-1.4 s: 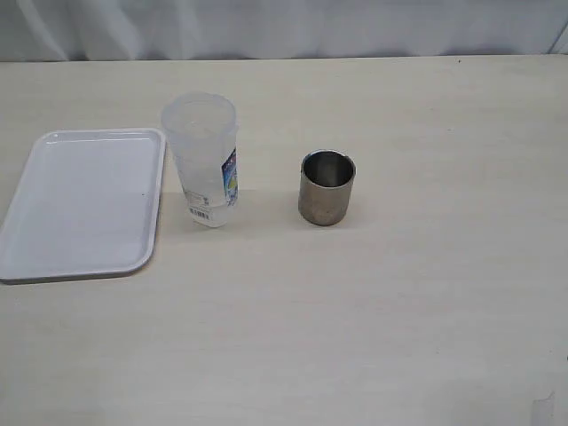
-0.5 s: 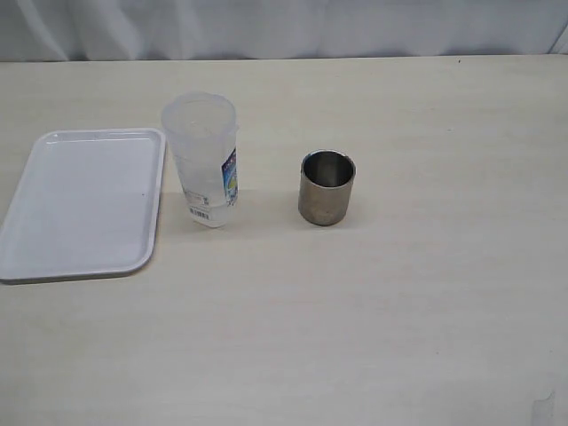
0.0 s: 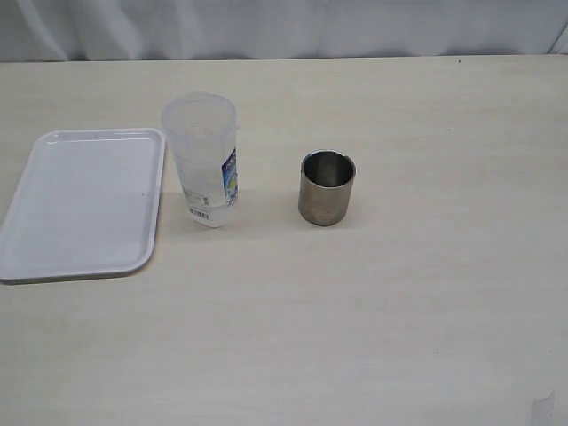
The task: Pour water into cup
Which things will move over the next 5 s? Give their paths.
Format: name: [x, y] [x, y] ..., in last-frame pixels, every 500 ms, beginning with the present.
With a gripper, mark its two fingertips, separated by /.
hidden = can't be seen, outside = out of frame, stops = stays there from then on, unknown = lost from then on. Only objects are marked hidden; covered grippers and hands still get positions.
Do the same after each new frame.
robot's left gripper: outside outside outside outside outside/[60, 146] [46, 117]/[122, 158] [112, 143]/[166, 185] [165, 152]/[207, 197] [184, 138]/[231, 181] [193, 135]/[243, 174] [208, 132]/[257, 171]

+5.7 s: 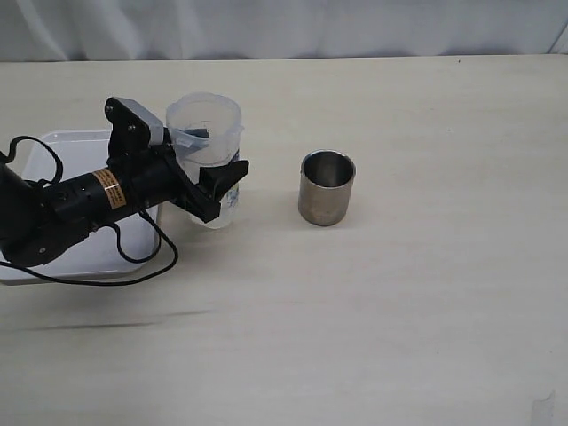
clear plastic bottle: [207, 160] [207, 160] [207, 160] [207, 160] [207, 160] [207, 160] [207, 160] [209, 158] [222, 132] [252, 100] [277, 106]
stainless steel cup: [327, 187] [327, 187] [327, 187] [327, 187] [327, 187] [327, 187] [327, 187] [326, 187] [321, 191] [314, 197] [313, 199]
robot's left gripper: [214, 136]/[250, 164] [213, 136]/[249, 164] [213, 136]/[249, 164] [213, 136]/[249, 164] [213, 136]/[249, 164] [213, 136]/[249, 165] [213, 136]/[249, 165] [213, 136]/[249, 165] [226, 112]/[260, 143] [265, 79]/[298, 116] [280, 81]/[304, 130]
robot's right gripper: outside outside [457, 123]/[557, 85] [344, 170]/[400, 128] [318, 195]/[358, 153] [308, 196]/[346, 157] [285, 198]/[320, 157] [288, 199]/[317, 164] [290, 198]/[314, 168] [281, 216]/[296, 177] [279, 219]/[293, 179]

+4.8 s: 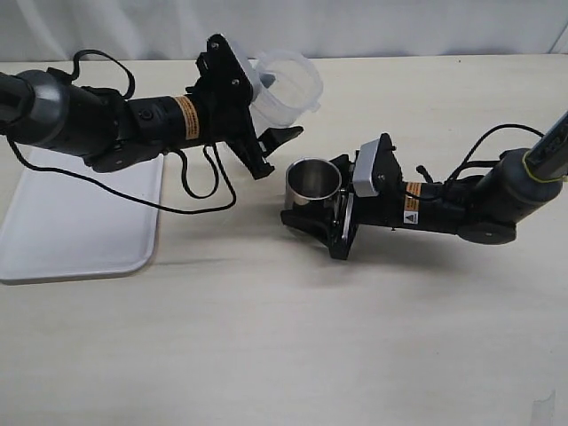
clear plastic bottle: [273, 103] [282, 110] [285, 113] [283, 117] [282, 118] [282, 117] [282, 114] [283, 111] stops
robot's left gripper: [278, 81]/[304, 127] [291, 83]/[306, 138] [294, 83]/[302, 140] [297, 85]/[297, 142] [300, 86]/[293, 141] [303, 87]/[291, 140] [305, 88]/[289, 138] [310, 86]/[291, 133] [314, 83]/[294, 128] stops
robot's right gripper: [280, 214]/[295, 175] [279, 221]/[293, 181] [279, 225]/[291, 184] stops

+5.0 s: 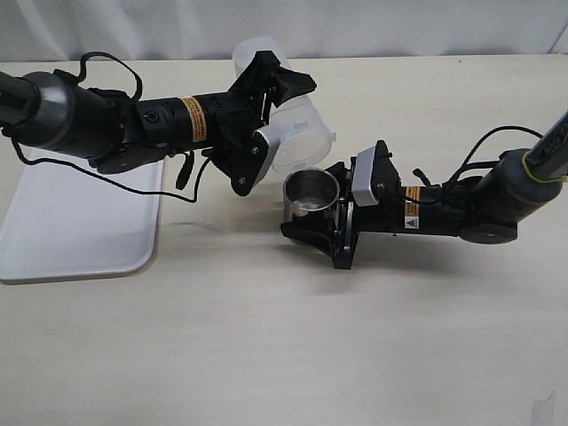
clear plastic bottle: [284, 107] [275, 79] [184, 44] [64, 17] [50, 38] [35, 60] [33, 66] stops
stainless steel cup: [311, 206] [311, 206] [311, 206] [311, 206] [311, 206] [311, 206] [311, 206] [311, 206] [311, 206] [303, 204] [259, 196]
robot's left gripper: [315, 83]/[294, 126] [315, 82]/[295, 127] outside/[213, 18] outside [8, 38]/[55, 38] [14, 46]/[60, 46] [11, 47]/[72, 49] [14, 61]/[75, 66] outside/[57, 72] outside outside
robot's right gripper: [279, 226]/[292, 185] [279, 226]/[292, 185] [279, 226]/[292, 185] [279, 226]/[292, 185] [279, 226]/[292, 185] [279, 226]/[292, 185] [279, 226]/[292, 185] [279, 226]/[292, 185] [279, 226]/[292, 185] [279, 222]/[292, 181] [245, 229]/[256, 186]

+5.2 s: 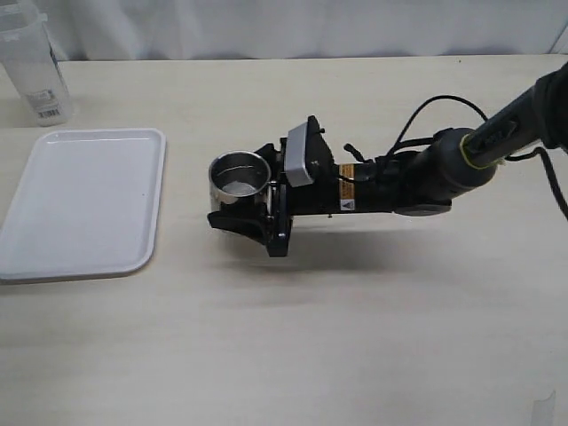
stainless steel cup: [241, 193] [138, 167] [84, 173] [90, 188] [92, 195] stops
robot's right gripper: [212, 218]/[223, 173] [105, 192]/[120, 143] [44, 192]/[66, 147] [53, 210]/[77, 168] [48, 213]/[77, 162] [33, 211]/[67, 151] outside/[38, 71] outside outside outside outside

